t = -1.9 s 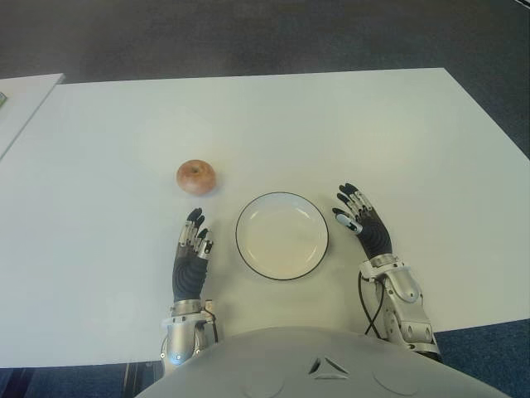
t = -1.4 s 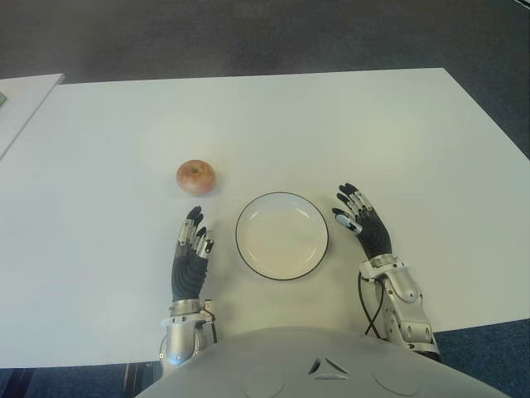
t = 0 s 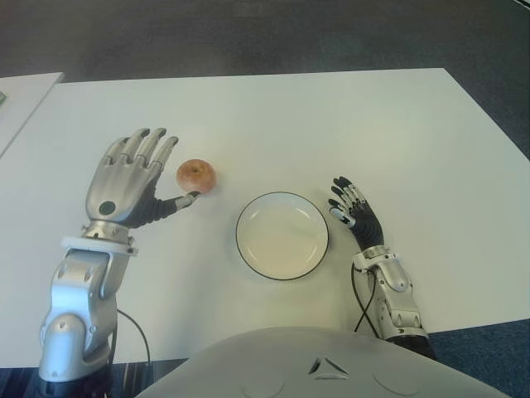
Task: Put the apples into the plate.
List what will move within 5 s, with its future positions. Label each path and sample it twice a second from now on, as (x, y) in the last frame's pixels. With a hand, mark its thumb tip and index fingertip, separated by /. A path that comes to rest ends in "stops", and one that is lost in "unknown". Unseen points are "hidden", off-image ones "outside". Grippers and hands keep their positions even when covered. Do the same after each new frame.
left robot hand: (199, 193)/(176, 138) (202, 194)/(185, 146) (205, 194)/(192, 153) (206, 195)/(194, 158) (209, 195)/(197, 160) (210, 189)/(197, 153) (211, 184)/(197, 147) (214, 180)/(199, 144) (217, 183)/(202, 147) (221, 186)/(204, 150) (224, 186)/(206, 152)

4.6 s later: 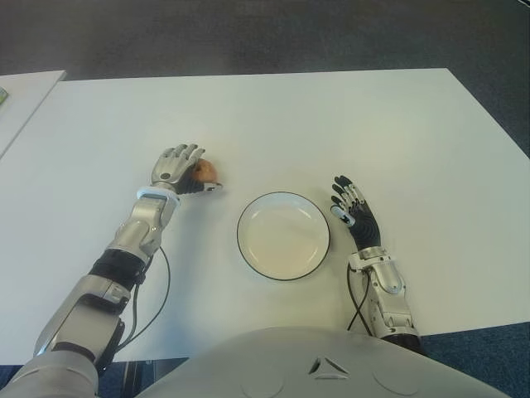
red apple: (199, 176) (200, 175) (200, 175) (201, 174) (201, 173) (200, 172) (200, 172) (199, 172) (210, 162) (224, 149) (252, 151)
left robot hand: (222, 187)/(205, 151) (224, 185)/(206, 153) (226, 184)/(208, 155) (228, 183)/(210, 157) (228, 182)/(210, 156) (229, 181)/(210, 154) (229, 181)/(209, 155) (228, 182)/(208, 155) (238, 175)/(219, 143) (255, 167)/(235, 129) (283, 174)/(266, 129)

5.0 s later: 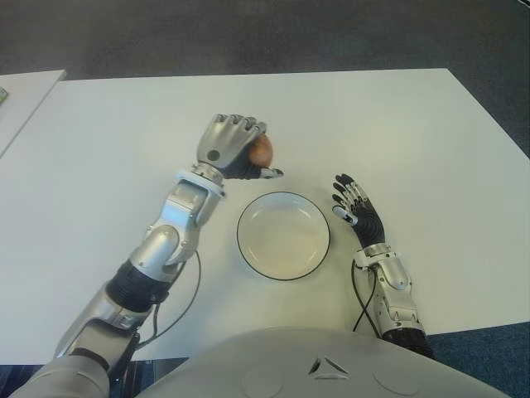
red apple: (252, 151) (298, 186) (298, 212) (298, 223) (293, 227) (290, 231) (286, 227) (282, 221) (281, 219) (283, 219) (294, 216)
left robot hand: (283, 174)/(266, 129) (326, 214)/(314, 163) (324, 240)/(316, 191) (322, 251)/(316, 203) (318, 254)/(312, 208) (313, 261)/(310, 213) (312, 253)/(303, 207) (313, 243)/(295, 200) (315, 237)/(291, 197) (313, 234)/(291, 193) (312, 232)/(294, 181)

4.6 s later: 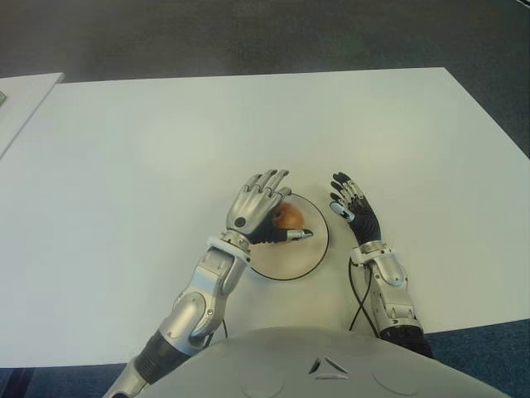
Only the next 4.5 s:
red apple: (284, 219) (296, 215) (284, 217) (271, 217) (274, 210) (284, 207) (295, 211) stops
left robot hand: (313, 234)/(291, 192) (312, 232)/(295, 178) (296, 217)/(274, 172) (270, 205)/(243, 170) (240, 212)/(209, 188) (232, 219)/(202, 201) (230, 216)/(205, 210) (229, 223)/(215, 226) (216, 225)/(210, 220) (212, 224)/(208, 213)
right robot hand: (330, 204)/(334, 175) (330, 204)/(334, 175) (330, 204)/(334, 175) (331, 204)/(334, 175) (333, 203)/(335, 175) (332, 204)/(334, 176) (331, 206)/(334, 177) (334, 210)/(337, 181) (335, 216)/(337, 185) (336, 218)/(337, 187)

